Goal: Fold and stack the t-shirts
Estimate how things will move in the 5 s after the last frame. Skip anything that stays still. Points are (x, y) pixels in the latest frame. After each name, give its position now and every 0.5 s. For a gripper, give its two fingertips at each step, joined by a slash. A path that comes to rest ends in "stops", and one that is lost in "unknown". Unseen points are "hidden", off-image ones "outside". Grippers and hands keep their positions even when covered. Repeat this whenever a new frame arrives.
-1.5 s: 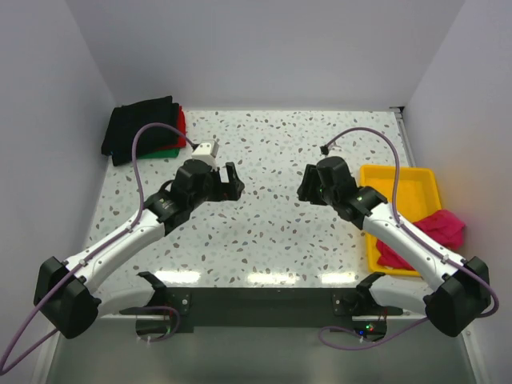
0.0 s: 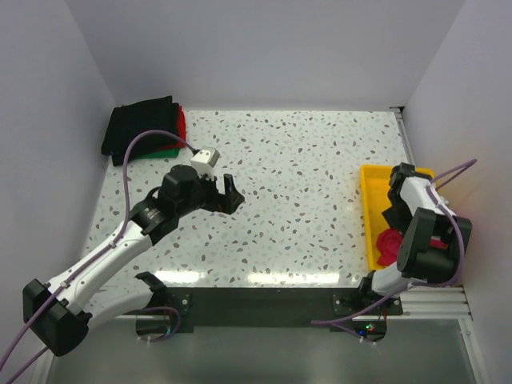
crimson t-shirt: (418, 240) (417, 225) (416, 210) (378, 130) (276, 109) (274, 182) (275, 185) (275, 185) (277, 185) (279, 187) (283, 200)
robot's left gripper: (219, 191)/(243, 198) (219, 193)/(243, 200) (221, 194)/(245, 201) (220, 194)/(244, 200) (209, 190)/(235, 194) (196, 197)/(222, 193) (208, 206)/(226, 197) (217, 211)/(234, 203) (230, 208)/(230, 208) (244, 219)/(244, 219) (289, 234)/(299, 238)
robot's right gripper: (395, 229)/(412, 249) (398, 239)/(398, 239) (416, 187)/(416, 187) (399, 66)/(399, 66) (291, 60)/(291, 60) (317, 171)/(330, 179) (286, 209)/(301, 213) (288, 207)/(303, 211) (296, 204)/(312, 209) (294, 214)/(309, 219) (311, 216)/(330, 225)

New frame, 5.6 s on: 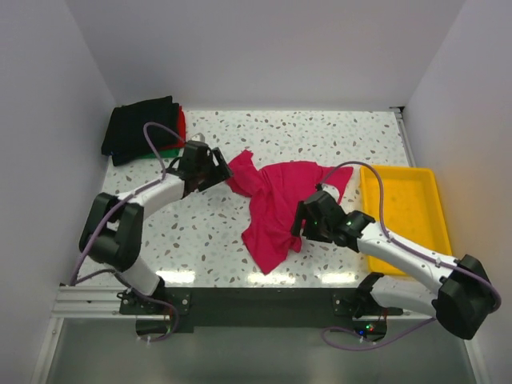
crimson t-shirt: (284, 202) (284, 202) (268, 181) (249, 161) (252, 123) (259, 120) (266, 154) (274, 180) stops
robot's left gripper: (215, 182)/(233, 174) (232, 176)/(235, 174) (211, 146)/(211, 146) (170, 121)/(170, 121) (177, 76)/(177, 76) (173, 53)/(173, 53) (179, 207)/(193, 198) (168, 213)/(179, 202) (173, 231)/(182, 220) (181, 222)/(181, 222) (179, 219)/(179, 219)
robot's right gripper: (292, 230)/(312, 234) (288, 234)/(298, 235) (313, 198)/(313, 198) (338, 145)/(338, 145) (335, 88)/(335, 88) (346, 72)/(346, 72) (324, 208)/(344, 215) (324, 217)/(344, 226) (323, 219)/(343, 228) (331, 216)/(351, 225) (347, 218)/(369, 232)

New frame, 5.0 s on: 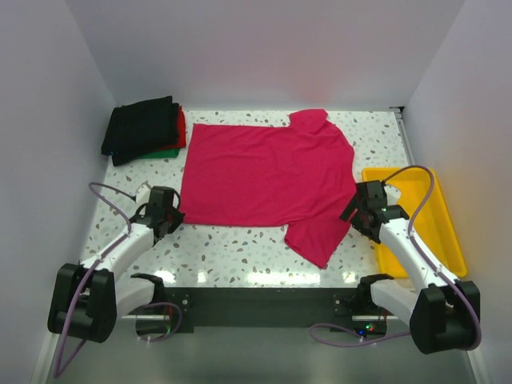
crimson t-shirt: (274, 179) (274, 179) (272, 179) (272, 179) (272, 179) (272, 179) (270, 182) (269, 190) (268, 187) (267, 182) (267, 180)
robot's left gripper: (179, 219)/(179, 219) (176, 217)/(176, 217) (173, 217)/(173, 217) (172, 217)/(172, 217) (172, 218)/(172, 218) (173, 218)/(173, 218) (168, 220)/(168, 220) (162, 223)/(162, 223) (176, 195)/(176, 195) (182, 188)/(182, 188) (176, 190)/(176, 190)
robot's right gripper: (348, 219)/(370, 234) (349, 218)/(370, 233) (335, 219)/(353, 230) (330, 235)/(343, 244) (317, 249)/(330, 256) (311, 259)/(319, 264) (325, 258)/(325, 258) (336, 262)/(336, 262) (307, 217)/(307, 217) (302, 194)/(302, 194) (310, 194)/(310, 194)

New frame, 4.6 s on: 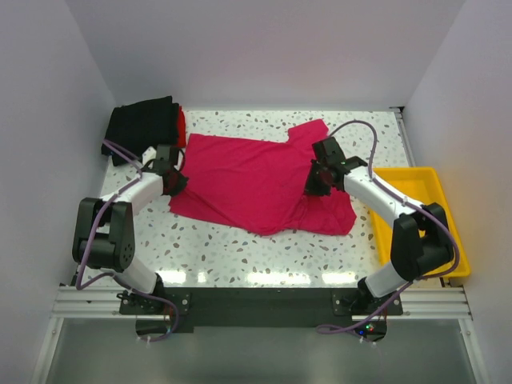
robot's left gripper: (182, 187)/(182, 187) (174, 189)/(174, 189) (176, 183)/(176, 182) (177, 179)/(177, 179) (178, 175)/(179, 174) (176, 173)/(177, 172) (175, 170)/(177, 168) (177, 173)/(182, 169) (181, 175)/(185, 171) (183, 174)/(183, 173) (182, 177)/(182, 177)
robot's right gripper: (306, 193)/(306, 193) (312, 194)/(312, 194) (324, 191)/(324, 191) (329, 183)/(329, 183) (327, 171)/(327, 171) (331, 175)/(331, 175) (334, 175)/(334, 175) (332, 175)/(332, 175) stops

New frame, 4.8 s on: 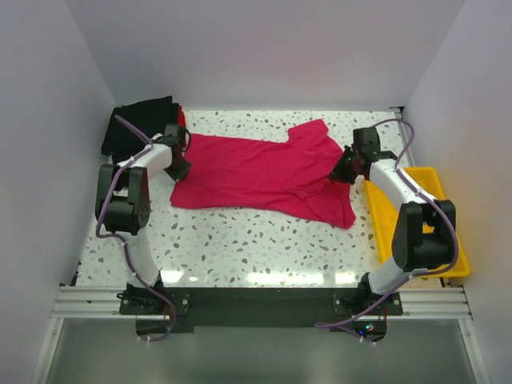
robot's left gripper: (183, 178)/(183, 178) (179, 175)/(182, 172) (179, 178)/(183, 173) (180, 175)/(184, 171) (181, 176)/(181, 175) (179, 174)/(179, 174) (177, 172)/(177, 172) (179, 170)/(179, 170) (167, 187)/(177, 179) (174, 209)/(184, 200) (175, 207)/(183, 199)
robot's right gripper: (329, 177)/(329, 177) (329, 177)/(329, 177) (329, 176)/(329, 176) (328, 177)/(328, 177) (328, 178)/(328, 178) (328, 178)/(328, 178) (335, 167)/(335, 167) (334, 166)/(334, 166) (328, 183)/(342, 192) (336, 202)/(346, 208) (335, 208)/(345, 214)

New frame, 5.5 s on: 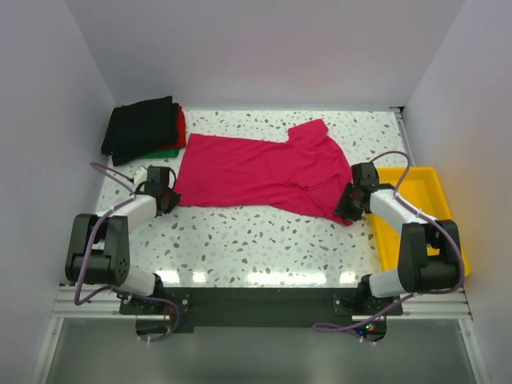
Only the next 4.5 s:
crimson t-shirt: (268, 172) (267, 176) (261, 190) (258, 196) (257, 201) (255, 205) stops
robot's left gripper: (174, 202)/(175, 201) (168, 204)/(168, 204) (151, 209)/(151, 209) (149, 223)/(149, 223) (144, 223)/(152, 213) (167, 200)/(177, 192) (172, 189)/(182, 182) (174, 189)/(183, 182) (175, 190)/(185, 183) (178, 189)/(188, 182)
robot's right gripper: (336, 214)/(341, 216) (340, 221)/(340, 221) (341, 227)/(341, 227) (336, 248)/(339, 250) (334, 239)/(346, 245) (302, 227)/(309, 228) (288, 230)/(292, 230) (284, 214)/(284, 214) (279, 206)/(280, 206) (272, 195)/(277, 194)

